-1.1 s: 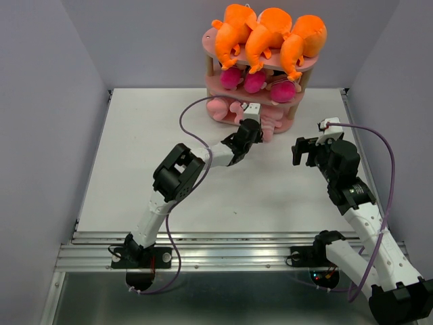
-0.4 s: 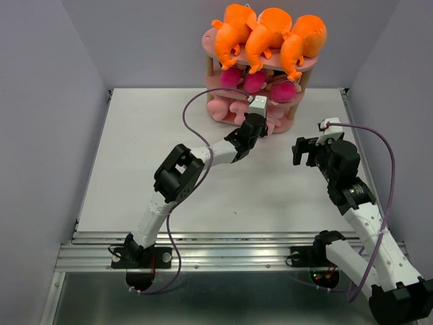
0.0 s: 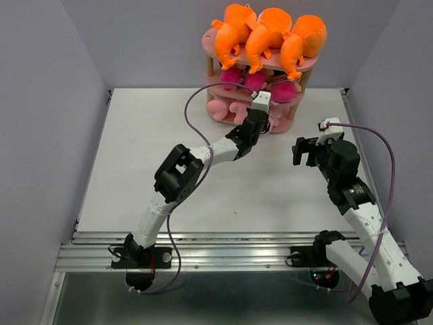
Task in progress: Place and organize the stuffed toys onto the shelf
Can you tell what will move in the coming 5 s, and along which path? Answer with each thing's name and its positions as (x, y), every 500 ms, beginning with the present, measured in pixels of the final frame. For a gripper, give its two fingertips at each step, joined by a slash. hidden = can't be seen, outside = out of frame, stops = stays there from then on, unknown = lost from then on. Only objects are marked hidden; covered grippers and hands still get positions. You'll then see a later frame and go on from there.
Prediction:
robot's left gripper: (264, 114)/(264, 114) (264, 111)/(264, 111) (262, 114)/(262, 114) (257, 113)/(267, 117) (254, 111)/(269, 117) (252, 111)/(268, 118) (218, 127)/(236, 133) (177, 147)/(198, 155) (163, 151)/(185, 160) stops
robot's right gripper: (295, 145)/(321, 142) (295, 145)/(321, 142) (295, 145)/(321, 141) (295, 145)/(321, 141) (295, 145)/(321, 142) (294, 146)/(320, 141) (279, 172)/(293, 153) (265, 155)/(272, 134) (254, 138)/(263, 119) (258, 133)/(266, 116) (262, 126)/(264, 123)

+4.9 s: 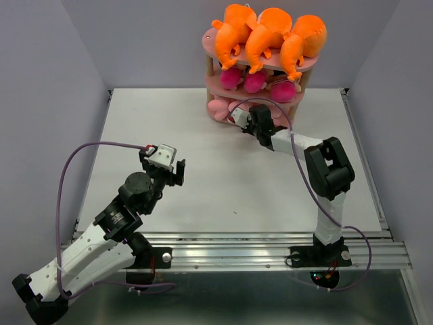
robot's right gripper: (261, 127)/(264, 122) (266, 126)/(268, 123) (270, 126)/(272, 123) (265, 127)/(267, 125) (264, 118)/(265, 116) (261, 117)/(263, 115) (261, 118)/(265, 115) (258, 126)/(270, 115) (258, 127)/(275, 112) (269, 125)/(289, 111) (297, 137)/(323, 137)

